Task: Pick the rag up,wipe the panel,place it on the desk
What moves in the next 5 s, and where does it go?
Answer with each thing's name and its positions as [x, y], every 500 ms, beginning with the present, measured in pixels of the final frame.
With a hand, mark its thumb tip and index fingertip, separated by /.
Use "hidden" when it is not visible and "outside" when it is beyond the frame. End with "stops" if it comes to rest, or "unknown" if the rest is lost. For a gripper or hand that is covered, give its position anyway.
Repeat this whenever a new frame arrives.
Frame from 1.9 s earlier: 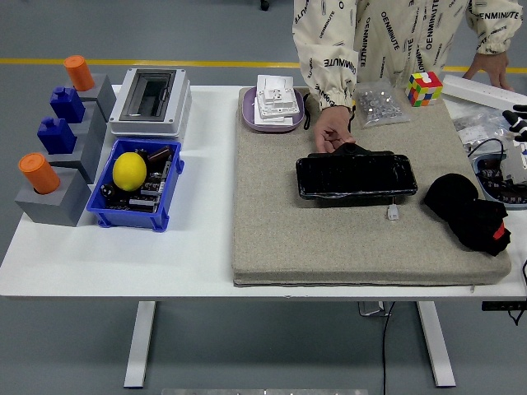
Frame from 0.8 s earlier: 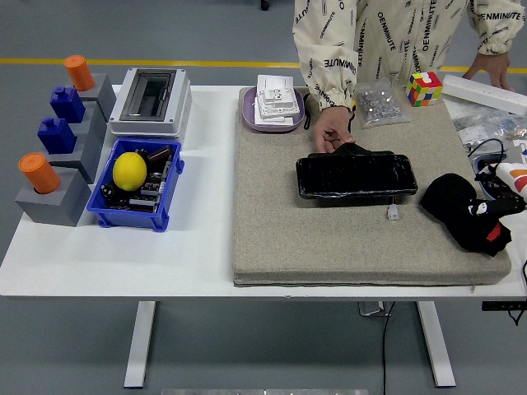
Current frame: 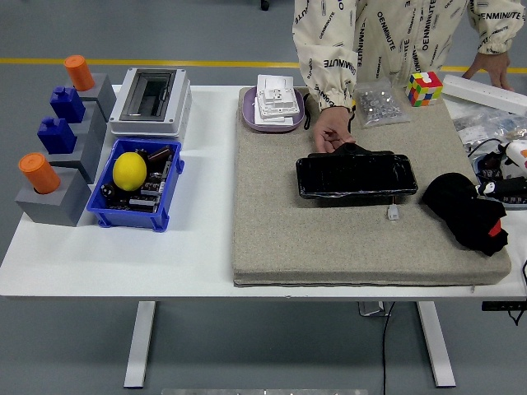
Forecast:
robot hand: [475, 191]/[479, 161] [471, 177]/[479, 147] [459, 181]/[470, 151] [445, 190]/[457, 162] [443, 196]/[456, 169] [446, 203]/[458, 176] [444, 207]/[457, 180] [441, 208]/[454, 180] [438, 207]/[451, 177] [442, 209]/[453, 176] [449, 213]/[460, 178]

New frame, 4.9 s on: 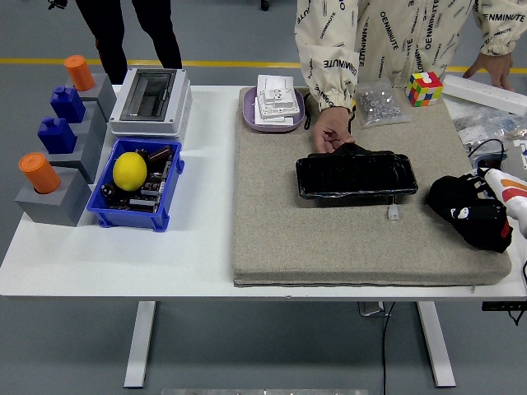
robot hand: [449, 213]/[459, 179] [452, 211]/[462, 174] [454, 213]/[464, 177] [455, 215]/[466, 179] [453, 216]/[469, 182] [451, 216]/[470, 184] [450, 215]/[471, 185] [449, 215]/[470, 186] [449, 215]/[471, 188] [451, 212]/[473, 186] [455, 213]/[476, 185]

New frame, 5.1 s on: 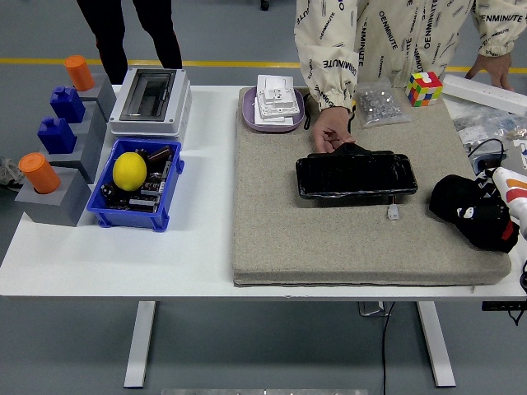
black rag with red patch: [474, 211] [478, 204] [481, 194] [471, 182] [449, 175] [429, 174] [403, 172] [370, 173] [336, 173] [307, 174] [328, 174]
robot hand: [455, 213]/[477, 185] [461, 209]/[480, 181] [465, 201]/[481, 170] [457, 190]/[471, 158] [436, 186]/[447, 152] [418, 186]/[423, 150] [394, 183]/[397, 148] [362, 183]/[362, 146] [327, 182]/[324, 146] [299, 186]/[292, 148] [319, 184]/[315, 147]

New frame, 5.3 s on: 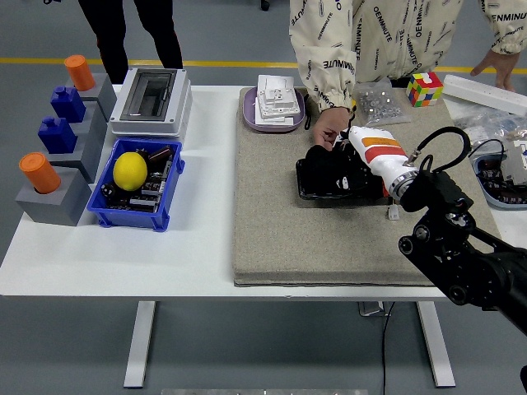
black rag with red patch: [348, 173] [393, 171] [417, 172] [424, 172] [406, 170] [378, 171] [343, 171] [313, 170] [304, 174] [327, 173] [361, 171]
robot hand: [338, 183]/[336, 146] [385, 182]/[385, 146] [409, 183]/[411, 147] [415, 183]/[418, 146] [398, 180]/[399, 144] [370, 180]/[369, 144] [335, 180]/[333, 143] [306, 181]/[301, 144] [296, 185]/[290, 149] [319, 184]/[315, 146] [353, 181]/[353, 144]

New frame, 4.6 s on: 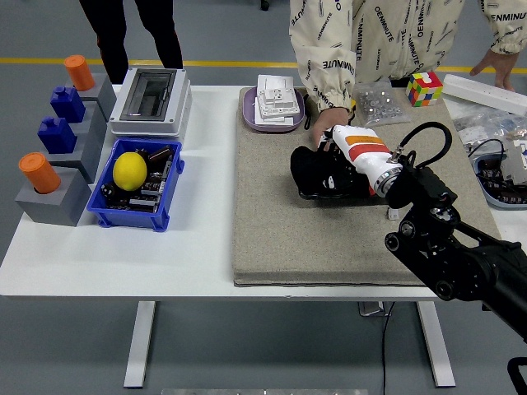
black rag with red patch: [333, 173] [368, 170] [419, 169] [429, 170] [434, 170] [418, 170] [389, 171] [356, 175] [319, 182] [303, 186] [303, 187]
robot hand: [324, 183]/[321, 146] [361, 181]/[361, 144] [411, 179]/[413, 144] [421, 180]/[422, 145] [426, 181]/[427, 146] [410, 181]/[410, 146] [382, 182]/[381, 146] [349, 185]/[346, 149] [313, 195]/[306, 158] [297, 199]/[287, 163] [298, 200]/[288, 164]

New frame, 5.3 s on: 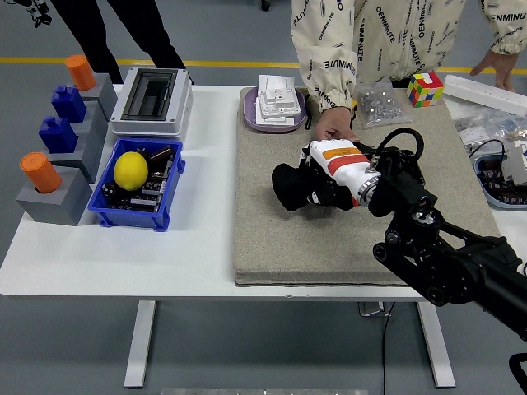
black rag with red patch: [315, 185] [335, 183] [361, 182] [395, 182] [435, 182] [463, 190] [469, 189] [477, 186] [486, 181] [488, 177] [489, 177]
robot hand: [310, 198]/[301, 161] [329, 196]/[322, 159] [354, 194]/[350, 157] [389, 194]/[385, 157] [425, 193]/[423, 156] [455, 201]/[453, 165] [461, 200]/[459, 164] [470, 196]/[469, 161] [480, 192]/[479, 157] [482, 188]/[481, 152] [483, 188]/[482, 152]
human hand on the right: [470, 74]/[500, 88] [469, 74]/[499, 88] [469, 74]/[499, 88] [469, 74]/[499, 88] [469, 74]/[498, 88] [487, 71]/[497, 77] [473, 46]/[478, 50] [473, 42]/[480, 48] [465, 36]/[470, 48] [448, 33]/[452, 49] [429, 34]/[438, 53]

